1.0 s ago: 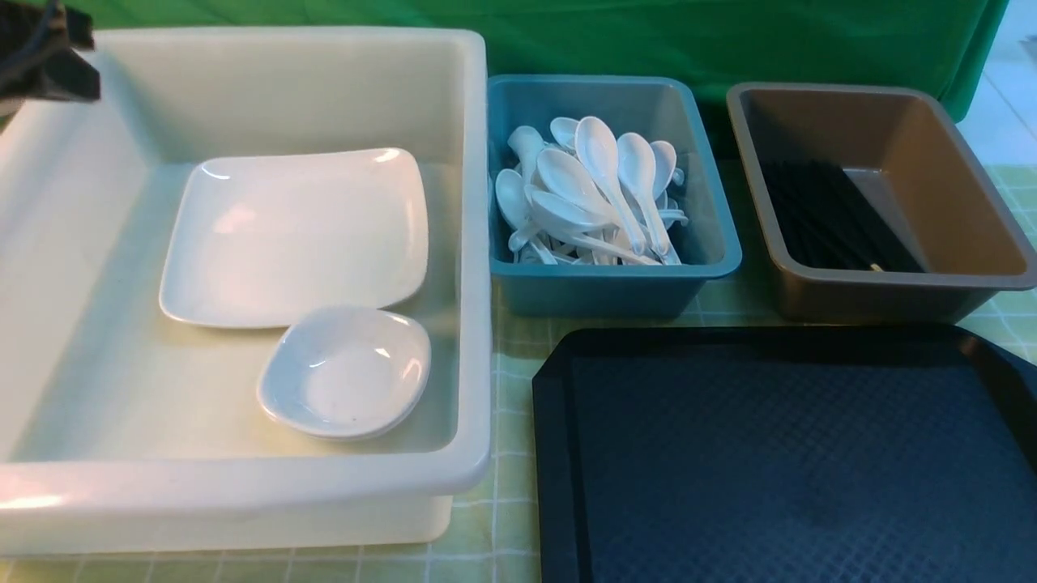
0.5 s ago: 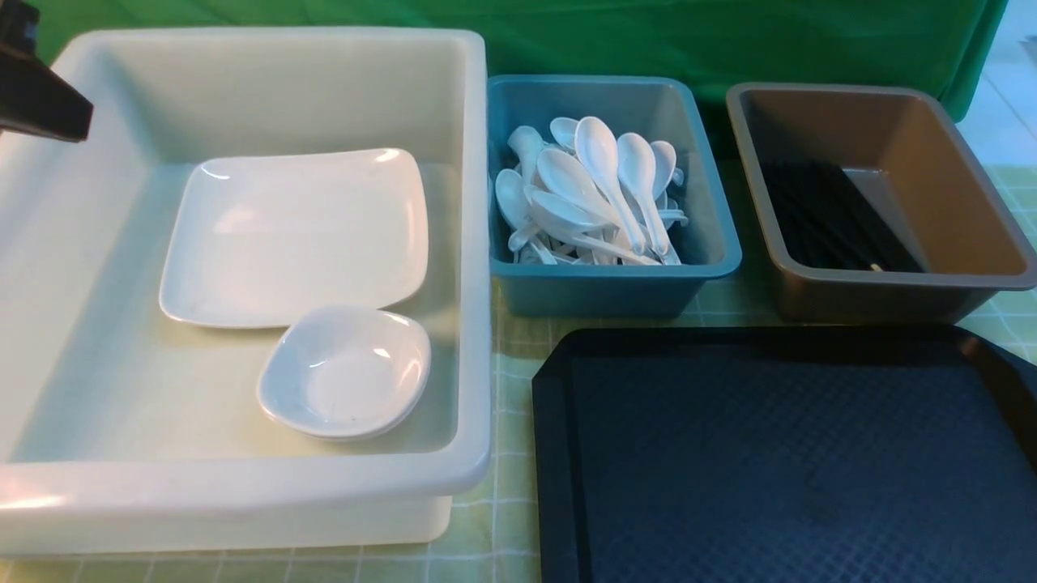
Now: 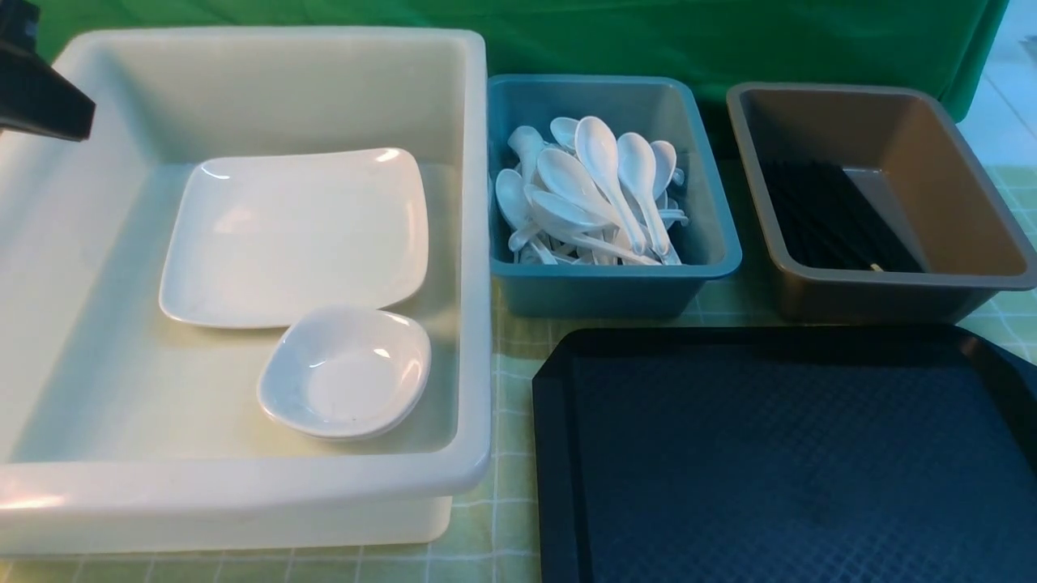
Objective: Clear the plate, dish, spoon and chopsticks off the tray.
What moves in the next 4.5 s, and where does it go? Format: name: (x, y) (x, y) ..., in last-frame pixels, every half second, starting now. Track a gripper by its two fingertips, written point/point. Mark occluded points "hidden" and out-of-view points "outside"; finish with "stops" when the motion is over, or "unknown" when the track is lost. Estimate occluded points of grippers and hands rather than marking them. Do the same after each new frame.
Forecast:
robot's left gripper: (127, 141)/(127, 140) (128, 139)/(128, 139) (59, 146)/(59, 146) outside outside outside (65, 541)/(66, 541) stops

